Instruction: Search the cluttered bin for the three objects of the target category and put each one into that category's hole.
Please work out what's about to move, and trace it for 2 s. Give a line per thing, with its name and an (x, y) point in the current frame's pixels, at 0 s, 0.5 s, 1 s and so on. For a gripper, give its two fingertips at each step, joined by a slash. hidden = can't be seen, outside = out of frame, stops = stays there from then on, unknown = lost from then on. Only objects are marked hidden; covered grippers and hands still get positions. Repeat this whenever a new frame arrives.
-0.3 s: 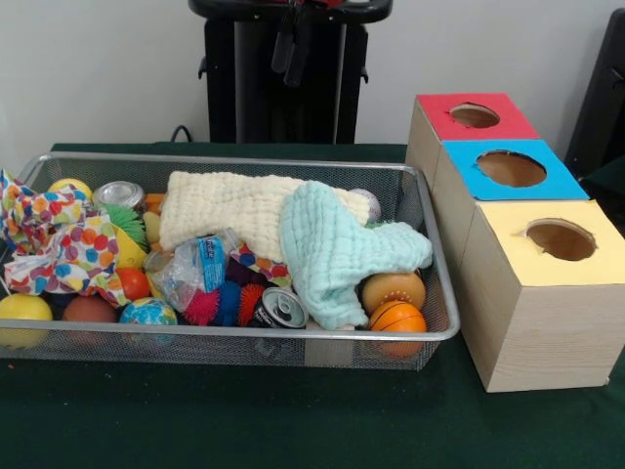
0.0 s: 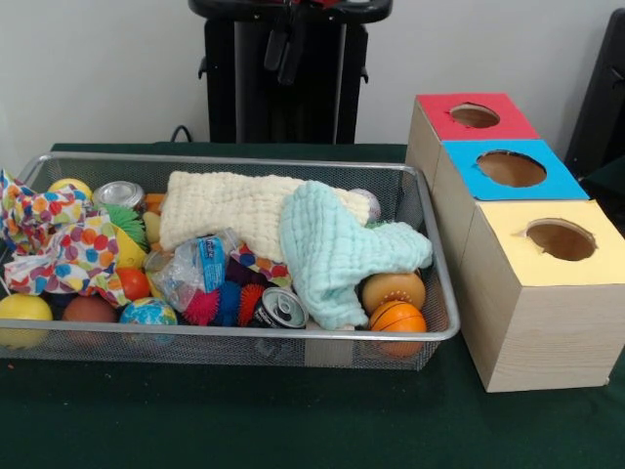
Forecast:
gripper: (274, 76)/(262, 65) (234, 120)/(222, 108) (203, 141)/(196, 126) (189, 158)/(183, 142) (179, 197)/(172, 182)

